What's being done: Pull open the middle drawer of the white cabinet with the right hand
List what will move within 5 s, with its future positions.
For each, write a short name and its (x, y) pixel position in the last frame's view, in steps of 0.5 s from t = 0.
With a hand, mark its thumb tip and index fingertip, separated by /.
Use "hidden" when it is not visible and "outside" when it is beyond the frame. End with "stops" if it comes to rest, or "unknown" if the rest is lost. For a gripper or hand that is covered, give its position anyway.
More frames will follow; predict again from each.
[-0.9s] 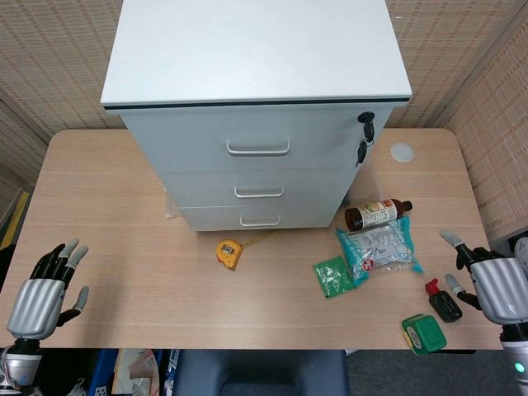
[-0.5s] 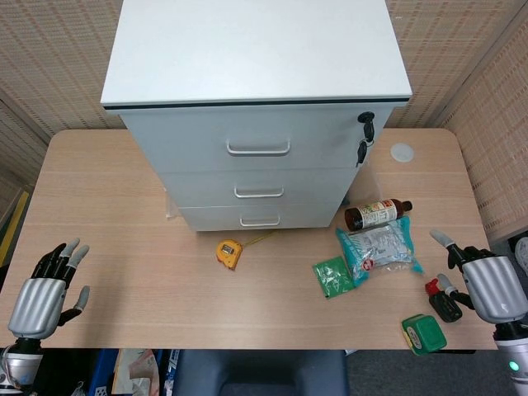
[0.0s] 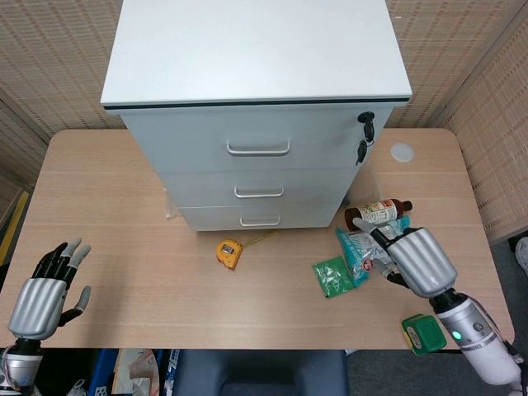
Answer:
white cabinet drawer with handle: (259, 188) (259, 188) (259, 188) (259, 188) (259, 188) (259, 188) (259, 191) (259, 201) (259, 210) (259, 219) (260, 227)
right robot hand: (375, 262)/(355, 220) (334, 244)/(310, 204) (300, 227)/(279, 193) (294, 221)/(274, 190) (291, 218)/(273, 189) (292, 219)/(271, 189) (293, 229)/(267, 198) (294, 248)/(266, 219) (295, 264)/(266, 239) (295, 280)/(263, 257) (293, 295)/(257, 276)

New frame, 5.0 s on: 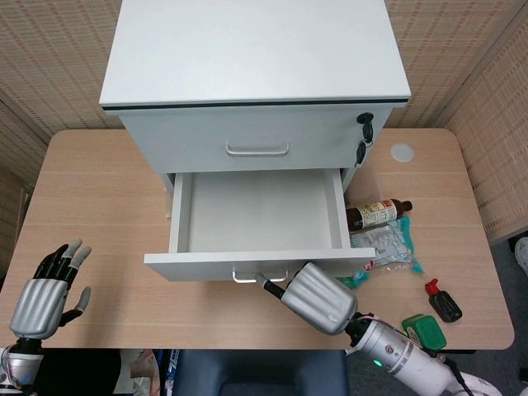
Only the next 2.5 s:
right robot hand: (293, 295)/(257, 276) (291, 305)/(246, 292) (312, 304)/(257, 273) (369, 262)/(340, 222) (451, 239)/(444, 194) (473, 266)/(468, 223)

